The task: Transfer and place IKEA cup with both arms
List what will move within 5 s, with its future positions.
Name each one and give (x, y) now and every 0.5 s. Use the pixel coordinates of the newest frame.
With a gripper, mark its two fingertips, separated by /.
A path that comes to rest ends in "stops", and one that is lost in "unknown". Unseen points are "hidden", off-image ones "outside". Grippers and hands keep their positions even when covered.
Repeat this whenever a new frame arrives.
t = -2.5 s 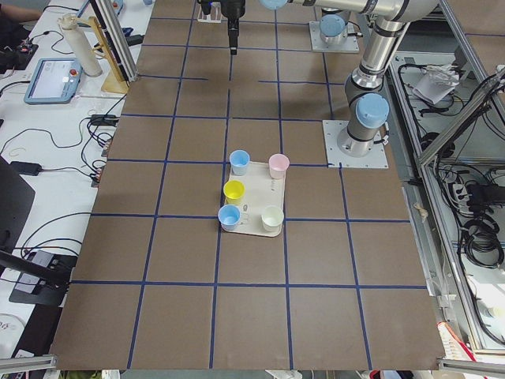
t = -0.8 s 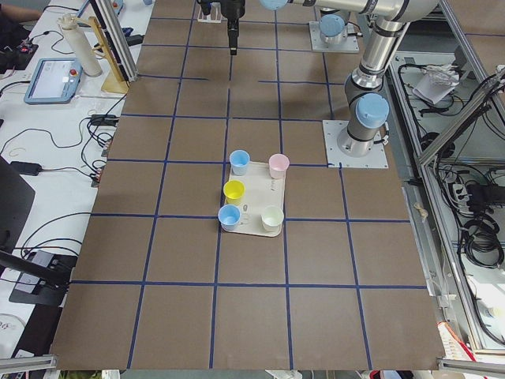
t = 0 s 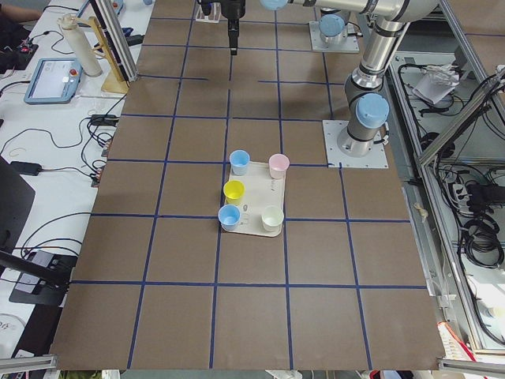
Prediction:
grey cup: hidden hidden hidden hidden hidden hidden (258, 2) (256, 7) (254, 11) (253, 14) (253, 16)
robot's left gripper: (234, 55)/(234, 39) (234, 55)/(234, 38) (234, 54)/(234, 37) (236, 60)/(235, 38) (240, 64)/(241, 38) (240, 54)/(237, 28) (243, 32)/(239, 8) (249, 33)/(247, 9) (253, 30)/(251, 8) (252, 20)/outside (253, 19)/outside

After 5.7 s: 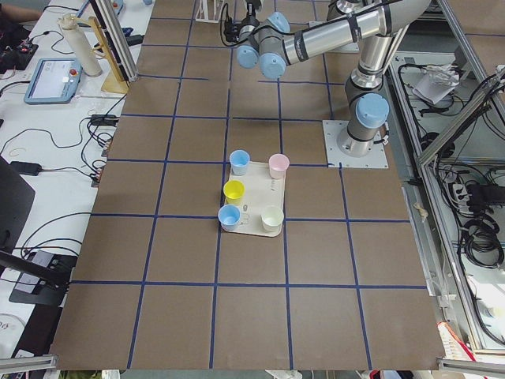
grey cup: (253, 16) hidden hidden hidden hidden hidden (260, 171) (262, 174) (266, 179) (269, 184) (271, 188)
robot's left gripper: (252, 12)/(252, 5) (253, 7)/(253, 6) (252, 12)/(252, 11) (252, 54)/(252, 53) (258, 105)/(258, 104) (258, 147)/(258, 146) (254, 177)/(254, 176) (259, 192)/(259, 191) (261, 194)/(261, 193) (265, 192)/(265, 192) (268, 194)/(268, 193)

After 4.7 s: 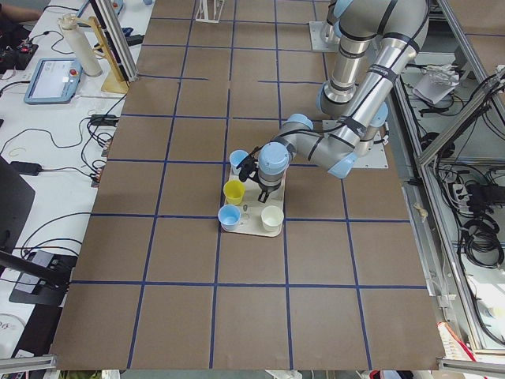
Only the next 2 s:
robot's left gripper: (267, 193)/(267, 192) (267, 196)/(269, 193) (266, 193)/(270, 173) (249, 138)/(253, 115) (252, 75)/(252, 59)

